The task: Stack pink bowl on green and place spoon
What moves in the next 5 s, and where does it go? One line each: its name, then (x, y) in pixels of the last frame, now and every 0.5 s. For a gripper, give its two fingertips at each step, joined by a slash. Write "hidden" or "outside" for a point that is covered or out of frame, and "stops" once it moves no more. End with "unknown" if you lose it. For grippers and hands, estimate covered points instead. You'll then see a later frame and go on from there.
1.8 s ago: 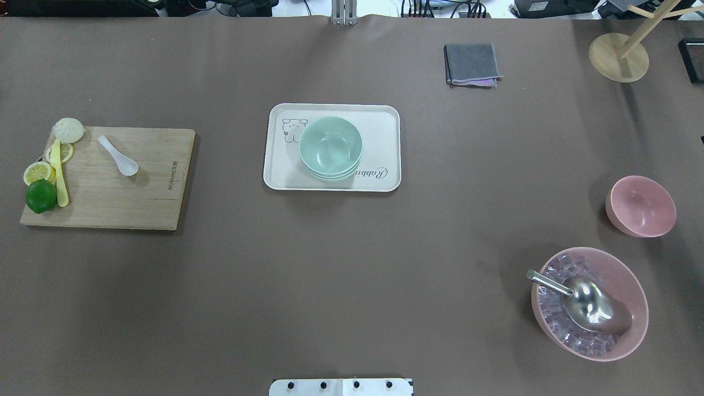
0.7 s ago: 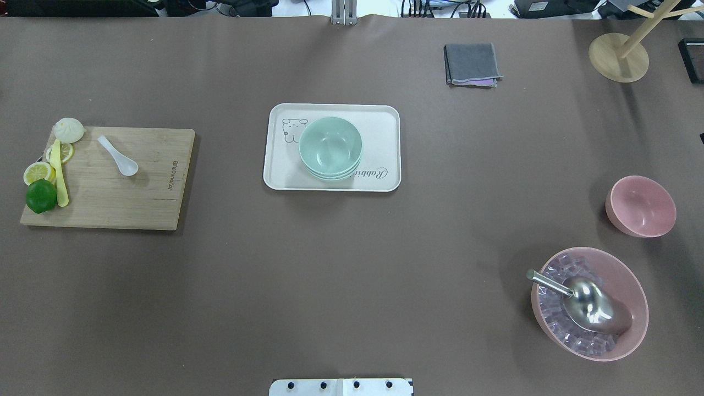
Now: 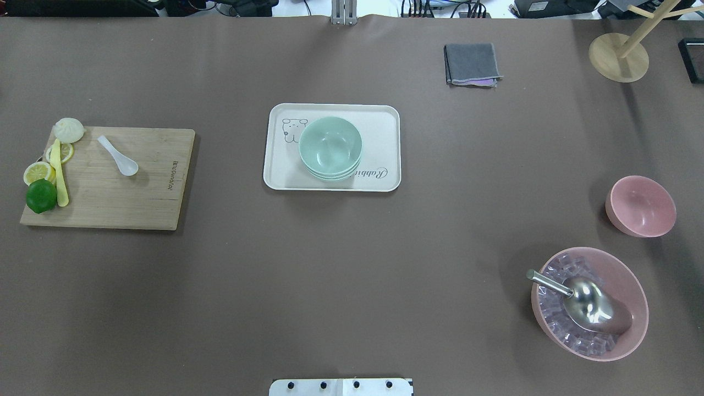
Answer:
small pink bowl: (640, 207) (640, 207) (640, 207) (640, 207) (640, 207) (640, 207) (643, 208) (613, 180) (521, 146) (406, 121) (342, 117)
robot's left gripper: outside outside outside outside outside outside outside outside (25, 132)/(67, 128) (63, 141)/(102, 126) (90, 154)/(124, 139)
robot's right gripper: outside outside (700, 145)/outside (669, 167)/outside (652, 190)/(684, 183) (654, 201)/(680, 194) (666, 204)/(670, 203) (646, 183)/(648, 182) (560, 132)/(561, 132) (433, 125)/(435, 125) (369, 124)/(371, 124)

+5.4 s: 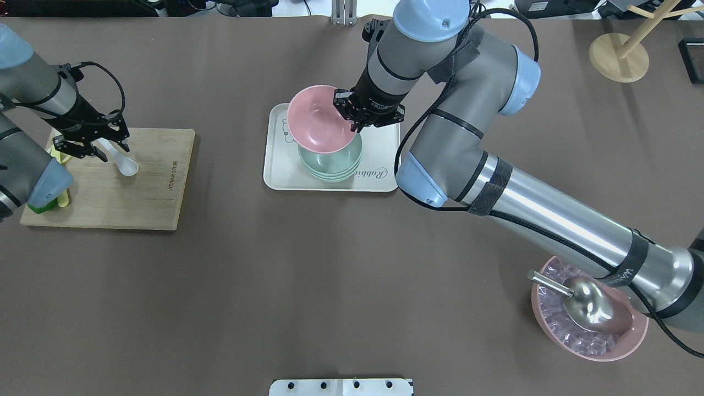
small pink bowl: (322, 119) (322, 120) (325, 129) (328, 141) stops
white soup spoon: (121, 158) (118, 161) (127, 154) (148, 140) (195, 124) (303, 133) (309, 139) (315, 144) stops
robot's left gripper: (105, 159)/(127, 149) (113, 159)/(123, 155) (117, 156)/(125, 153) (152, 131)/(159, 127) (230, 110)/(237, 105) (298, 132)/(305, 127) (309, 137)/(326, 126) (269, 132)/(305, 110) (114, 141)/(153, 134) outside/(3, 159) outside
robot's right gripper: (356, 126)/(358, 127) (355, 127)/(357, 127) (356, 130)/(359, 131) (345, 125)/(380, 135) (406, 105)/(446, 118) (489, 105)/(527, 113) (509, 106)/(547, 113) (532, 104)/(570, 111) (621, 113)/(659, 110) (701, 132)/outside outside

